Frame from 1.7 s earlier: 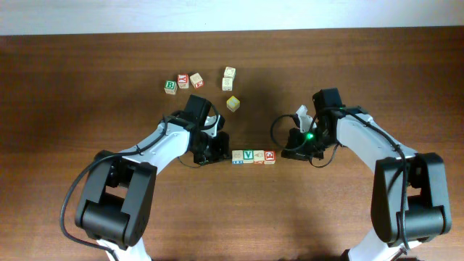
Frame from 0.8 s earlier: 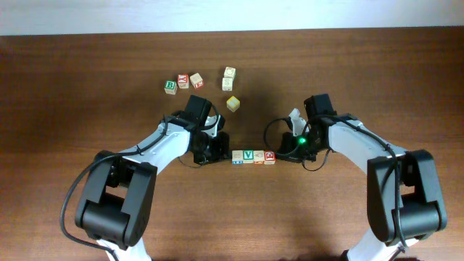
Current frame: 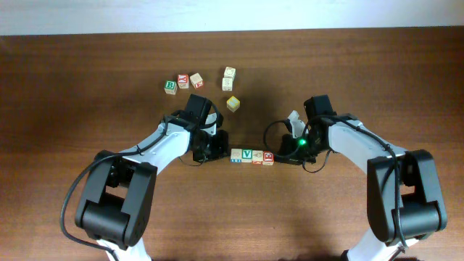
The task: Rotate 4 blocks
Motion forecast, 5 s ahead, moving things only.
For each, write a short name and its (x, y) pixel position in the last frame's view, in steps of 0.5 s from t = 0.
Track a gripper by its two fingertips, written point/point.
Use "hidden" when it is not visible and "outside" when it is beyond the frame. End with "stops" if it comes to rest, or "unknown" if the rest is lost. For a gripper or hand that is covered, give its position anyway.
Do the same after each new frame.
wooden block with blue side: (236, 155) (229, 154) (224, 151) (238, 131) (238, 132) (238, 132) hidden (224, 143) (225, 150) stops
blue-green letter block: (246, 156) (237, 152) (229, 150) (246, 156) stops
wooden block with red I: (257, 157) (247, 152) (236, 147) (237, 145) (237, 149) stops
red letter block: (268, 158) (257, 152) (248, 149) (263, 180) (273, 186) stops
robot's left gripper: (230, 154)/(230, 154) (230, 152)/(230, 152) (219, 154)/(219, 154) (232, 156)/(232, 156) (182, 106)/(188, 105) (151, 114)/(182, 106) stops
robot's right gripper: (275, 159)/(276, 159) (273, 158)/(273, 158) (248, 145)/(249, 145) (238, 149)/(238, 149) (238, 137)/(251, 137) (233, 128)/(241, 128) (223, 140)/(230, 140) (216, 132)/(231, 134) (217, 138)/(229, 138) (217, 151)/(230, 146) (221, 146)/(227, 145)

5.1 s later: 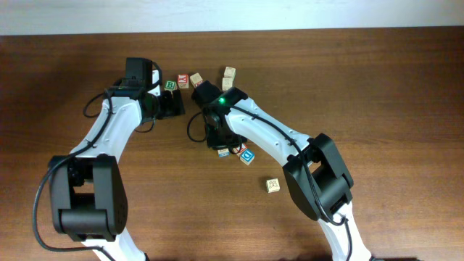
blue-green letter block: (247, 157) (247, 157) (248, 157) (249, 158) (250, 159) (252, 157) (255, 155) (255, 153) (245, 148) (241, 148) (240, 148)
wooden block with red I: (241, 148) (241, 148) (243, 147) (242, 147) (238, 148) (237, 148) (237, 147) (237, 147) (232, 148) (229, 149) (228, 149)
robot's right gripper: (221, 146)/(226, 145) (218, 148)/(226, 147) (216, 141)/(234, 139) (235, 146)/(250, 148) (234, 144)/(239, 144) (234, 121)/(247, 120) (244, 163)/(257, 156) (255, 153)/(262, 151) (243, 146)/(250, 146) (233, 143)/(247, 142) (260, 173)/(278, 171)

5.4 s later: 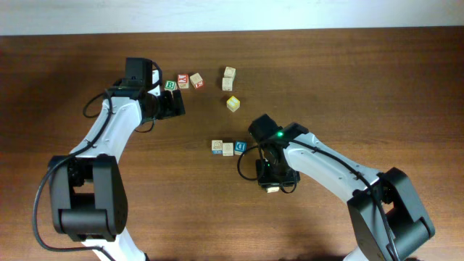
red letter block: (273, 186) (273, 186) hidden hidden (252, 144) (253, 149) hidden (253, 149) (254, 149) (248, 149) (242, 149)
robot's right gripper: (266, 185)/(278, 184) (266, 184)/(278, 183) (249, 149)/(257, 148) (250, 145)/(258, 146) (251, 118)/(258, 119) (253, 140)/(254, 140) (253, 161)/(254, 161) (266, 138)/(266, 138) (251, 151)/(251, 151) (257, 150)/(258, 150) (230, 119)/(230, 119)

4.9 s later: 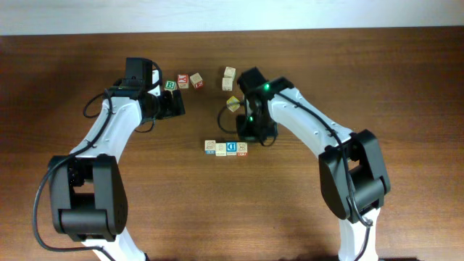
blue-green letter block: (231, 149) (231, 149) (231, 149) (231, 149) (231, 149) (231, 149) (232, 149) (236, 149) (235, 148) (228, 147) (216, 145)
red letter block: (242, 149) (242, 149) (242, 149) (242, 149) (242, 149) (242, 149) (243, 149) (247, 149) (246, 148) (236, 146) (220, 142)
robot's left gripper: (151, 114)/(182, 106) (151, 114)/(182, 106) (150, 114)/(181, 106) (154, 114)/(184, 106) (201, 137)/(201, 137) (204, 153)/(204, 153) (204, 151)/(204, 151) (210, 150)/(210, 150) (209, 150)/(209, 150) (202, 149)/(202, 149) (194, 149)/(194, 149)
robot's right gripper: (247, 143)/(247, 143) (208, 131)/(208, 131) (207, 140)/(207, 140) (293, 67)/(298, 67) (273, 131)/(273, 131) (254, 141)/(254, 141) (253, 142)/(253, 142) (254, 148)/(255, 148) (252, 147)/(252, 147) (243, 146)/(243, 146) (229, 139)/(229, 139)

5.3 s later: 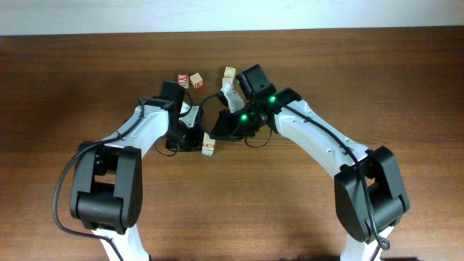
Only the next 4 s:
robot's left gripper: (201, 149)/(201, 149) (201, 133)/(201, 133) (142, 71)/(147, 71) (113, 77)/(157, 76) (112, 77)/(156, 76) (112, 77)/(156, 76) (112, 143)/(155, 146) (116, 163)/(157, 165) (116, 163)/(157, 165)
robot's right gripper: (212, 137)/(212, 137) (209, 138)/(209, 138) (272, 101)/(291, 97) (321, 124)/(371, 116) (329, 157)/(368, 153) stops

